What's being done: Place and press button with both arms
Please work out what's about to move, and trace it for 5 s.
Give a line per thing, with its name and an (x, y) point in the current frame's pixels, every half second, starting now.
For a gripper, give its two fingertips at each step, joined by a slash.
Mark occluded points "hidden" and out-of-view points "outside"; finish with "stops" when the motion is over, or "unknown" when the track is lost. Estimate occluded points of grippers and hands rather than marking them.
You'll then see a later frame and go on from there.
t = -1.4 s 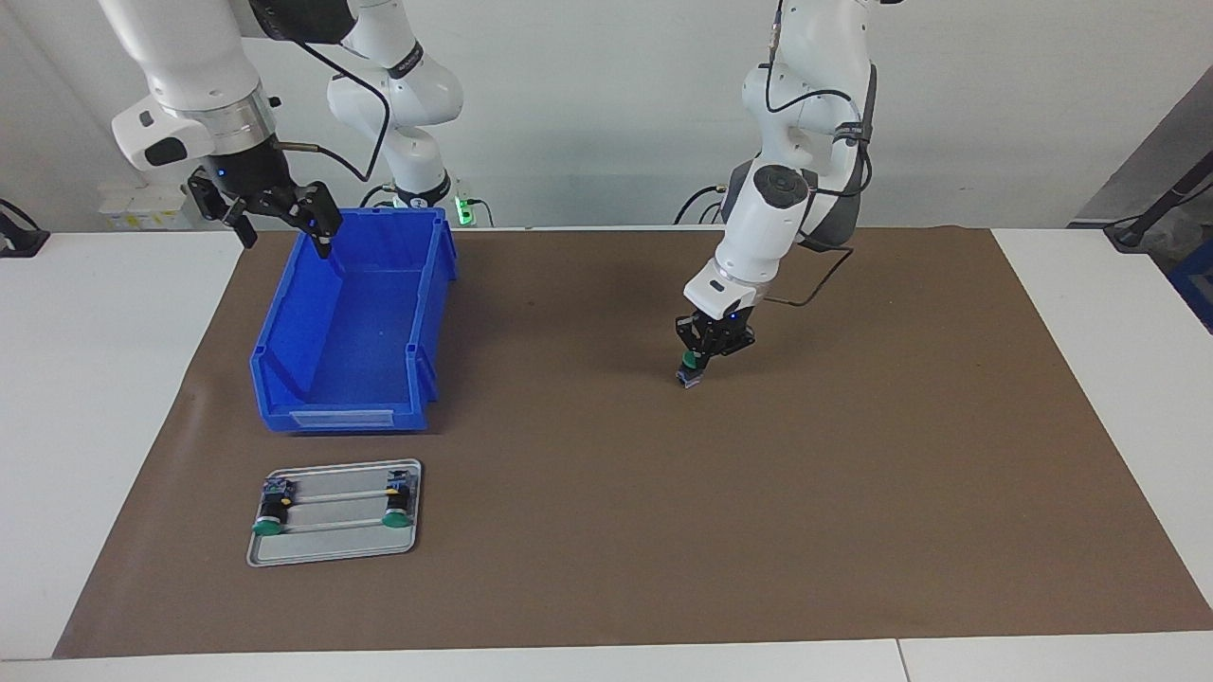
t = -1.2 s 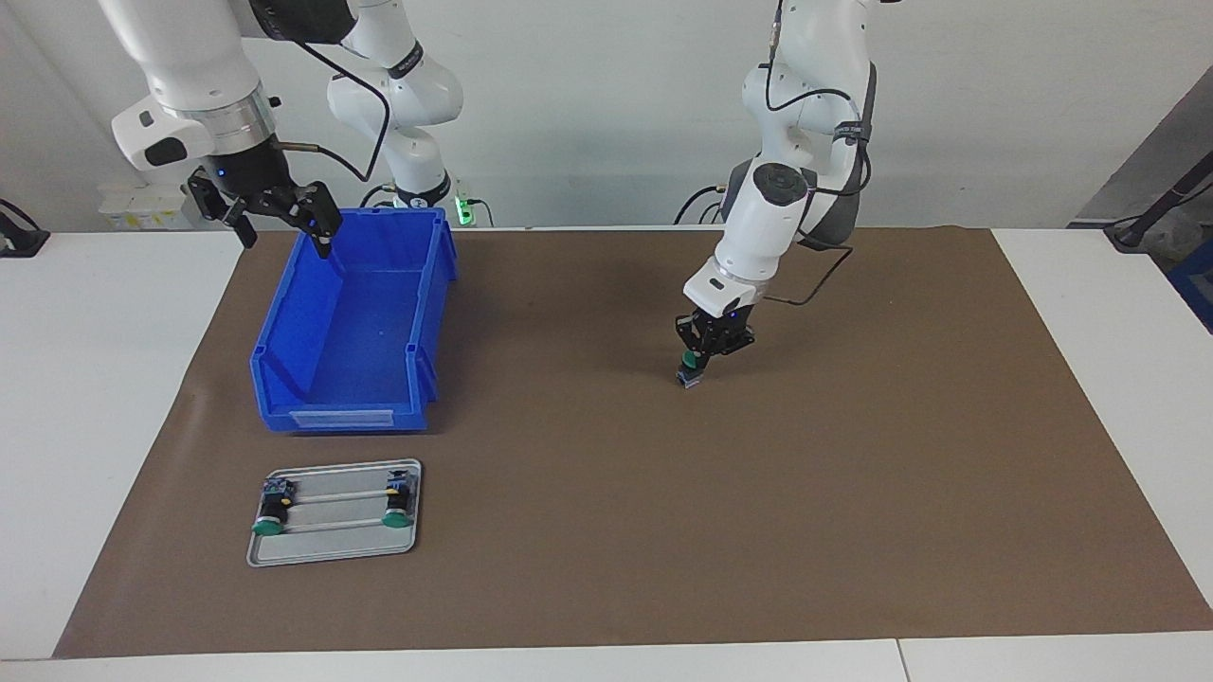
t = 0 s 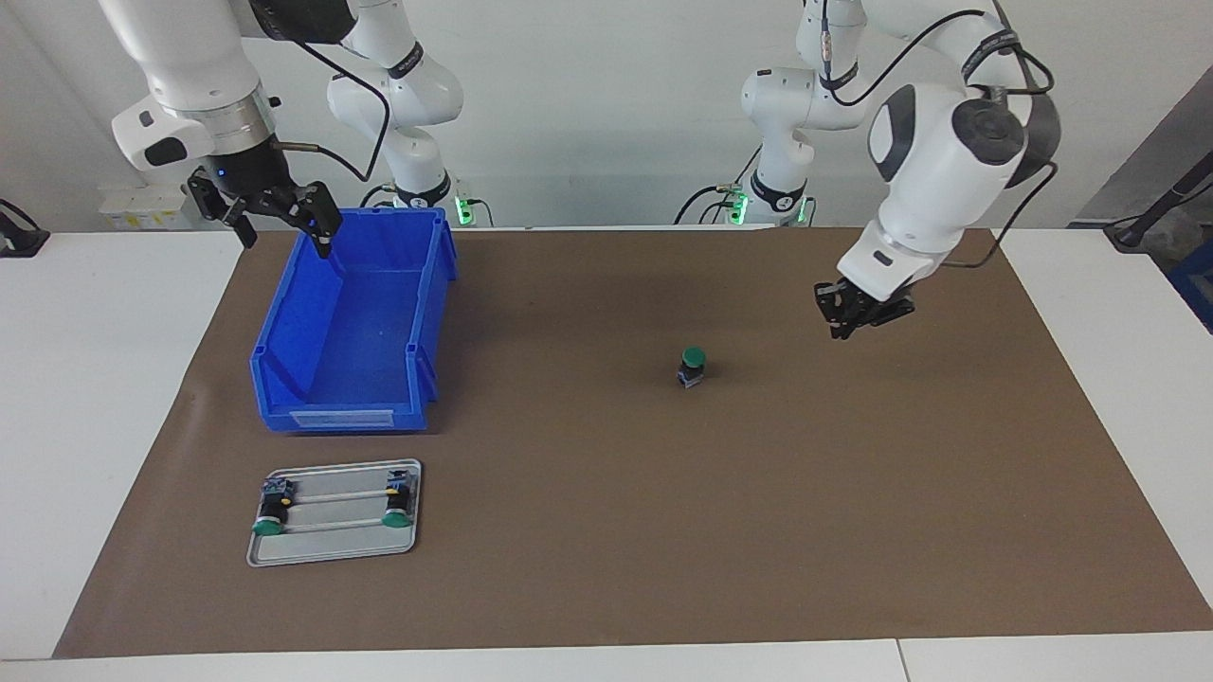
green push button: (692, 368) (692, 368) (692, 368) (692, 368) (692, 368) (692, 368) (693, 368) (694, 370) (695, 371) (596, 384) (431, 405)
robot's left gripper: (836, 333)/(843, 334) (919, 286)/(933, 286) (908, 284)/(953, 284) (897, 299)/(961, 299) (894, 301)/(957, 302) (918, 287)/(981, 286) (919, 293)/(982, 291) (917, 294)/(980, 291) (923, 294)/(987, 290) (926, 294)/(991, 291) (915, 294)/(978, 293)
robot's right gripper: (253, 242)/(323, 253) (253, 242)/(323, 253) (255, 238)/(325, 248) (298, 239)/(366, 243) (500, 268)/(561, 270) (623, 325)/(679, 323) (666, 370)/(716, 362) (675, 372)/(714, 364) (683, 370)/(704, 366) (612, 393)/(638, 392) (407, 417)/(436, 418)

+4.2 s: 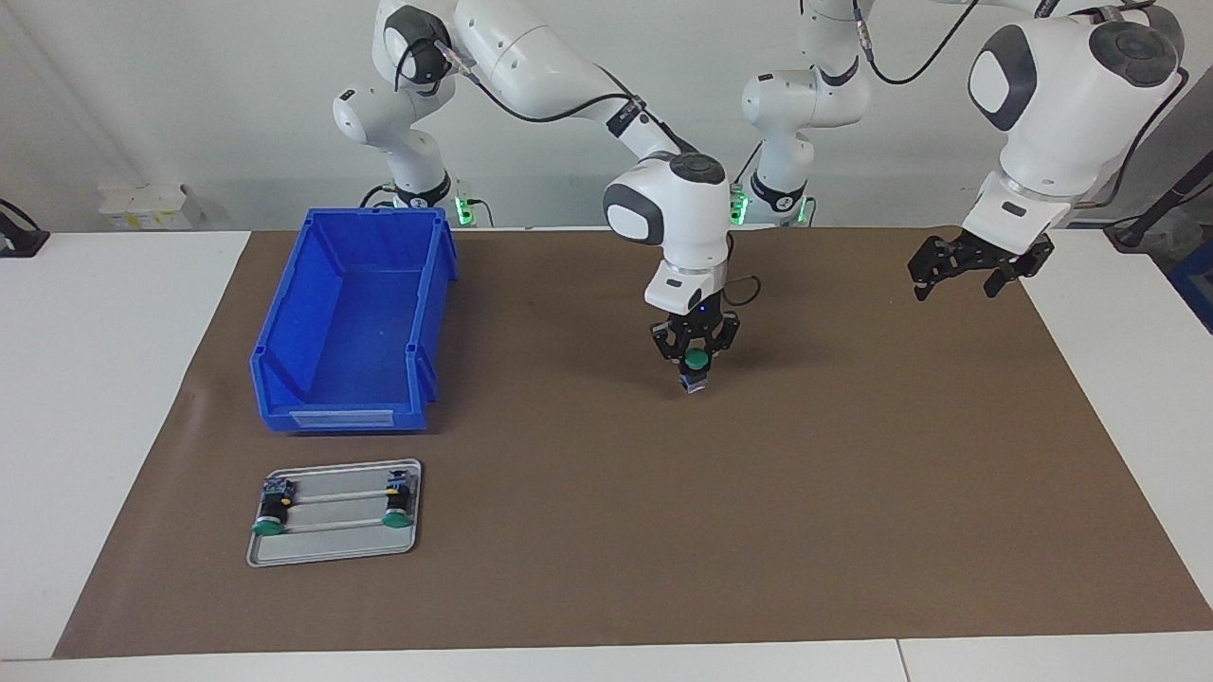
green push button: (696, 371) (531, 392) (366, 413) (343, 366) (360, 351) stops
robot's right gripper: (682, 373)/(704, 370) (535, 407)/(562, 408) (342, 417)/(370, 417) (336, 352)/(360, 351) (350, 351)/(372, 351) (350, 353)/(375, 353) (326, 346)/(379, 346) (281, 304)/(343, 302) (214, 241)/(287, 247) (227, 259)/(298, 265) (230, 258)/(300, 265)

